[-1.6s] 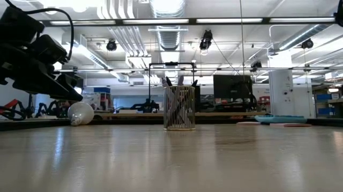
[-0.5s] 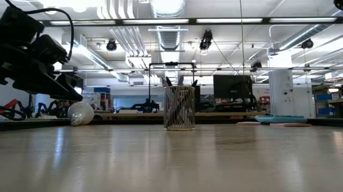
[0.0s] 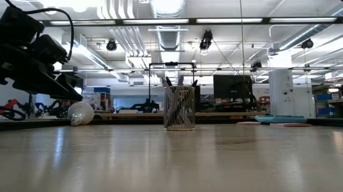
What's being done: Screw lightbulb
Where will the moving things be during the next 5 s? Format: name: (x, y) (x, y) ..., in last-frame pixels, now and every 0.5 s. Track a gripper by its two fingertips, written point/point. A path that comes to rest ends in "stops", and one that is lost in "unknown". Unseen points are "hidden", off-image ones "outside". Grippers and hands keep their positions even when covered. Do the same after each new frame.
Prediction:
red desk lamp: hidden hidden hidden hidden hidden hidden hidden (271, 75) (258, 75) (239, 74) (225, 73)

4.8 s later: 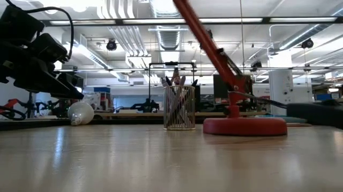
red desk lamp: (228, 74) (220, 72) stops
robot's left gripper: (82, 99)/(69, 95) (85, 94)/(72, 89) (101, 23)/(92, 3) outside outside outside outside outside outside outside outside

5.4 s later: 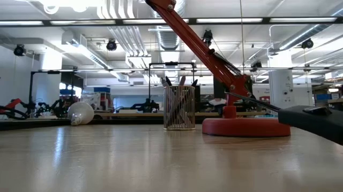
red desk lamp: (222, 72) (175, 73) (122, 70) (157, 63) (146, 31) (132, 19) (146, 12) (178, 5) (220, 2) hidden hidden
robot's right gripper: outside outside outside outside outside outside outside outside outside/(274, 6) stops

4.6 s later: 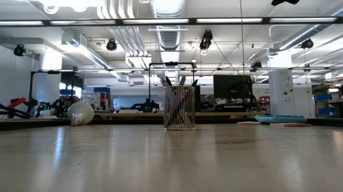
red desk lamp: hidden hidden hidden hidden hidden hidden hidden hidden (48, 17) (55, 26) (64, 37)
robot's right gripper: outside/(274, 5) outside/(274, 4) outside/(273, 5) outside/(277, 5) outside/(277, 6) outside/(277, 6) outside/(273, 8) outside/(285, 1) outside outside outside

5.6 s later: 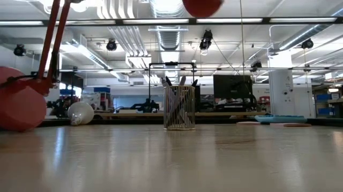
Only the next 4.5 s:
red desk lamp: (75, 51) (102, 64) (129, 77) (139, 85) (137, 91) (132, 98) (128, 104) stops
robot's left gripper: outside (184, 46)/(185, 48) (197, 82)/(196, 85) (197, 86)/(195, 94) (190, 81)/(187, 91) (182, 42)/(187, 39) (166, 98)/(175, 101) (154, 120)/(163, 124) (151, 124)/(160, 128) (152, 123)/(160, 126)
robot's right gripper: outside outside (286, 5)/(271, 24) (277, 52)/(260, 65) (272, 81)/(261, 85) (252, 86)/(250, 86) (246, 94)/(244, 93) (235, 83)/(233, 82) (245, 53)/(241, 54) (252, 79)/(248, 79)

